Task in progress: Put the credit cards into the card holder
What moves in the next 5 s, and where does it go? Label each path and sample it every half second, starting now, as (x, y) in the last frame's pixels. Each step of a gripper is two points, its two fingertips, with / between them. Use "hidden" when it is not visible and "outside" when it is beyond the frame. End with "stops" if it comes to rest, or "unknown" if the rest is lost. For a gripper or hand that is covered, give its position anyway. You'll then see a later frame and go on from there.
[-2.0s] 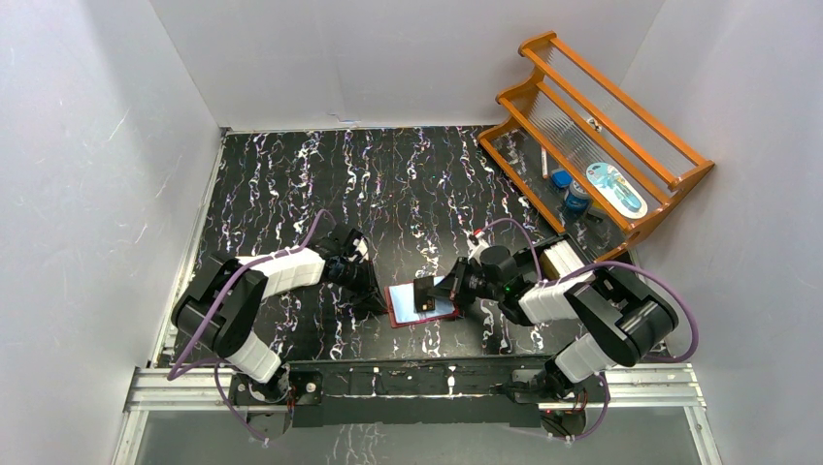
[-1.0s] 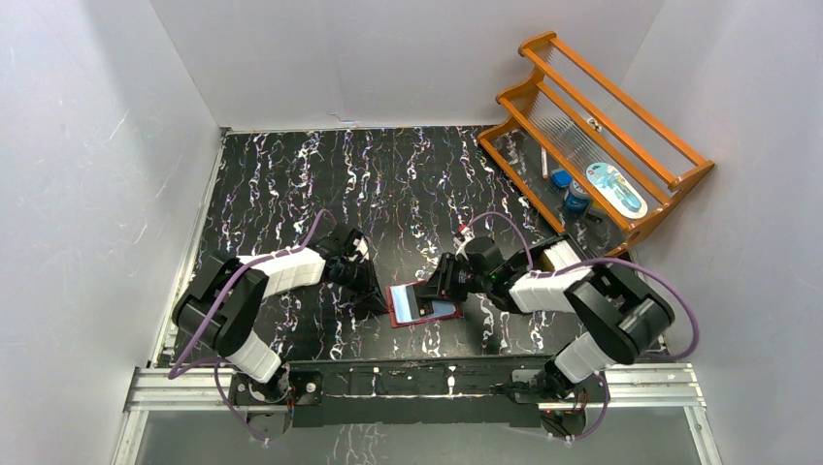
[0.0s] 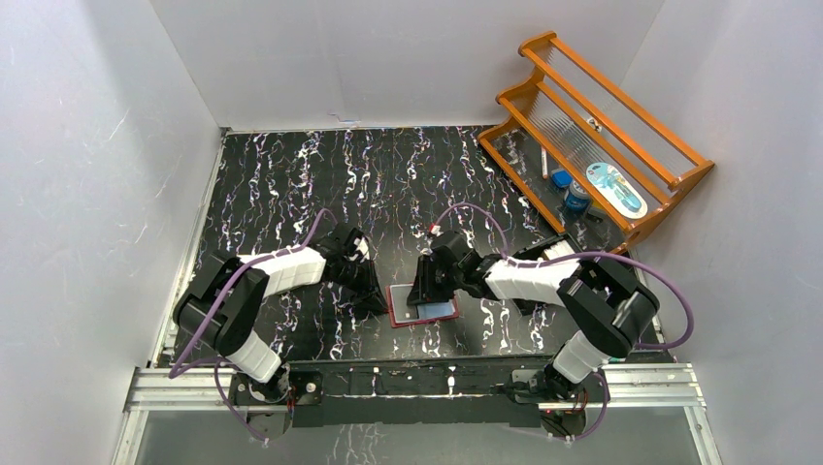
robot's left gripper: (386, 308)/(387, 307) (383, 305)/(384, 305) (382, 307)/(383, 307) (382, 309)/(384, 308) (382, 309)/(384, 308) (383, 309)/(384, 308) (383, 309)/(384, 308) (383, 309)/(384, 308) (383, 308)/(384, 308) (383, 309)/(384, 308) (374, 290)/(389, 286)
robot's right gripper: (408, 299)/(417, 300) (433, 261)/(446, 260) (510, 227)/(527, 224) (549, 244)/(565, 237) (546, 269)/(562, 260) (552, 268)/(567, 260) (556, 264)/(566, 259) (558, 261)/(564, 258) (556, 260)/(558, 259) (553, 258)/(553, 258) (547, 243)/(547, 243)

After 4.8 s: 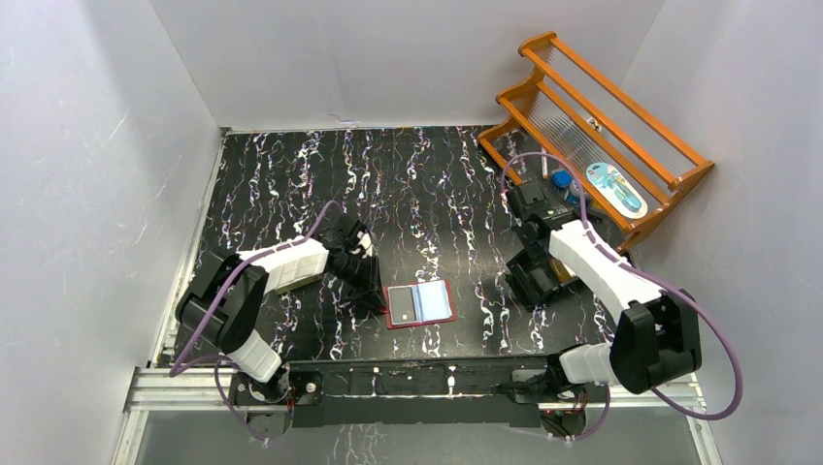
orange credit card: hidden (509, 221) (452, 242) (428, 249) (420, 258) (416, 270) (414, 284) (412, 297) (413, 303) (416, 304) (421, 304)
robot's left gripper: (379, 306)/(385, 305) (376, 267)/(394, 262) (402, 249)/(416, 242) (417, 246)/(423, 240) (416, 252)/(417, 251) (406, 274)/(407, 273) (404, 293)/(405, 292) (407, 297)/(408, 297) (411, 299)/(412, 299) (415, 302)/(416, 301) (414, 300)/(419, 298)
robot's right gripper: (550, 256)/(550, 256) (527, 225)/(527, 225) (453, 240)/(453, 240) (433, 245)/(433, 245) (433, 252)/(436, 253) (445, 259)/(455, 260) (449, 288)/(459, 290) (446, 300)/(454, 301) stops

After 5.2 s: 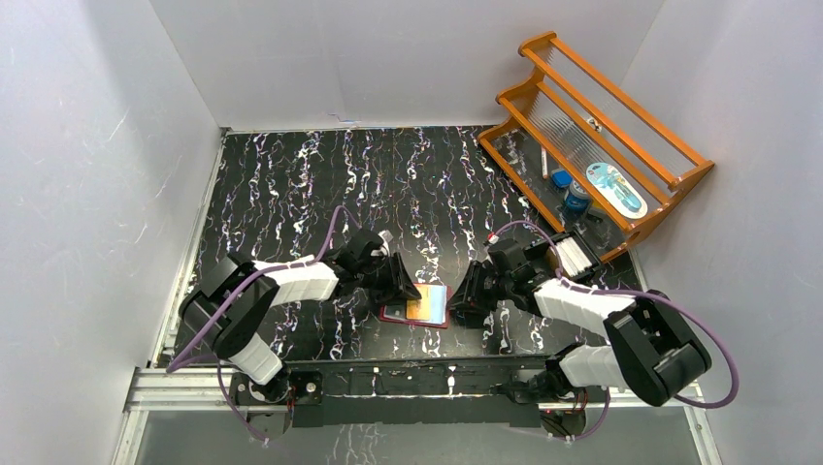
orange credit card: (419, 303) (419, 302) (422, 302) (423, 302) (424, 302) (428, 301) (428, 300) (429, 298) (434, 296) stops
robot's left gripper: (411, 299)/(420, 295) (408, 294)/(418, 291) (413, 295)/(421, 292) (417, 296)/(426, 294) (412, 291)/(427, 287) (389, 284)/(405, 279) (373, 295)/(388, 291) (375, 301)/(380, 300) (382, 302)/(385, 301) stops
robot's right gripper: (448, 303)/(456, 306) (449, 305)/(455, 308) (443, 304)/(448, 306) (442, 303)/(445, 305) (447, 300)/(454, 303) (440, 295)/(449, 298) (426, 299)/(439, 303) (423, 296)/(437, 300) (411, 288)/(424, 293) (429, 288)/(446, 291) (432, 292)/(449, 294)

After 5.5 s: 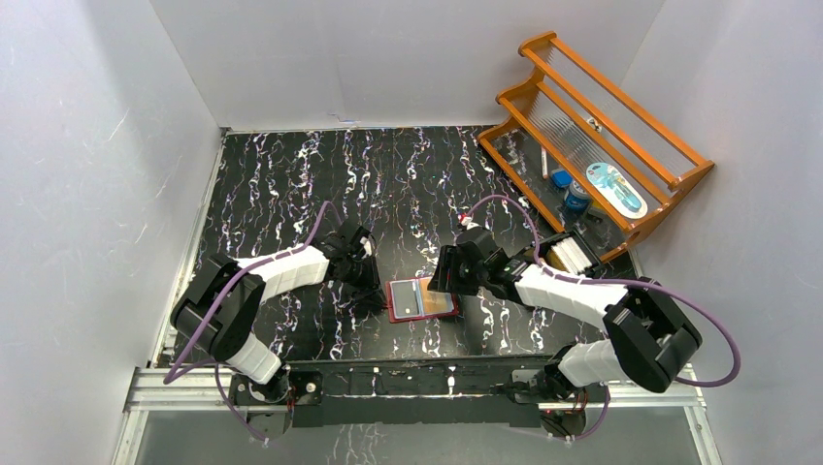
orange credit card: (436, 295) (432, 295) (419, 296) stops
robot's left gripper: (384, 302)/(386, 302) (384, 303)/(386, 302) (384, 303)/(386, 302) (384, 303)/(387, 302) (384, 303)/(386, 302) (384, 292)/(395, 288) (400, 278)/(410, 273) (402, 286)/(414, 281) (402, 292)/(415, 287) stops
robot's right gripper: (429, 286)/(446, 288) (429, 290)/(446, 292) (414, 288)/(429, 291) (405, 285)/(418, 289) (405, 287)/(417, 292) (418, 294)/(430, 299) stops

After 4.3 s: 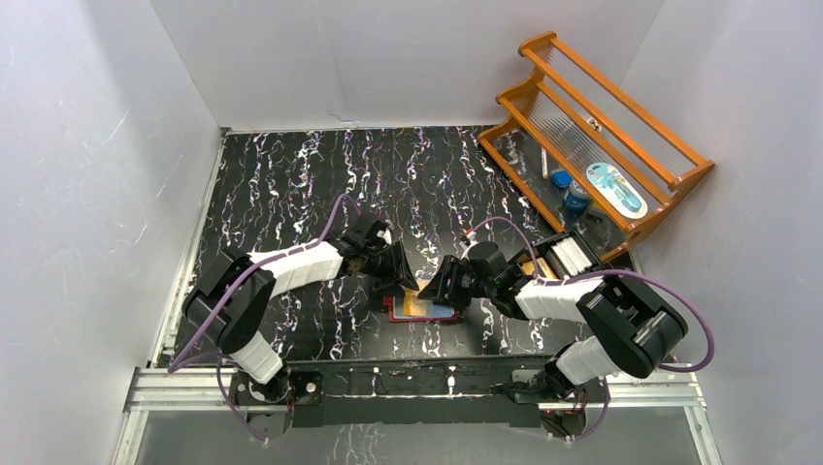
robot's left gripper: (405, 293)/(418, 288) (409, 293)/(421, 288) (403, 295)/(418, 289) (409, 294)/(421, 289) (414, 293)/(426, 288) (416, 293)/(428, 287) (413, 294)/(426, 288) (382, 272)/(396, 265) (376, 286)/(388, 281) (389, 305)/(401, 301) (402, 305)/(414, 302)
robot's right gripper: (419, 294)/(431, 299) (419, 294)/(430, 299) (419, 294)/(430, 299) (420, 294)/(430, 299) (419, 296)/(429, 300) (417, 289)/(426, 294) (416, 289)/(424, 294) (411, 282)/(420, 286) (406, 268)/(418, 271) (463, 231)/(481, 224) (538, 246)/(554, 234)

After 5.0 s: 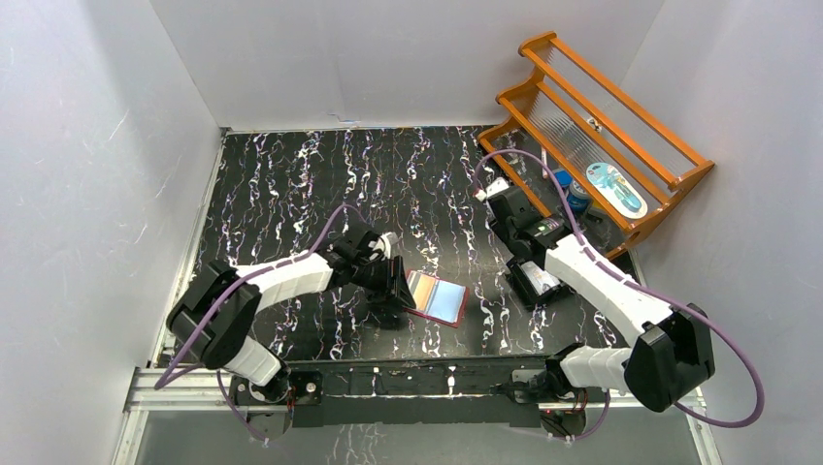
grey credit card with stripe: (541, 274) (541, 274) (541, 274) (541, 274) (541, 274) (541, 274) hidden hidden (486, 220) (461, 254) (437, 288)
robot's left gripper: (403, 308)/(414, 305) (392, 293)/(405, 293) (386, 295)/(399, 295) (384, 293)/(398, 294) (384, 293)/(398, 294) (384, 293)/(398, 294) (382, 300)/(396, 299) (386, 293)/(398, 292) (381, 292)/(394, 289) (391, 298)/(401, 295) (403, 313)/(408, 311)
robot's right gripper: (526, 243)/(542, 231) (560, 263)/(574, 252) (557, 258)/(571, 247) (559, 261)/(571, 251) (562, 259)/(571, 251) (565, 257)/(571, 252) (565, 256)/(565, 256) (561, 231)/(561, 231) (507, 211)/(507, 211) (462, 247)/(462, 247) (444, 281)/(444, 281)

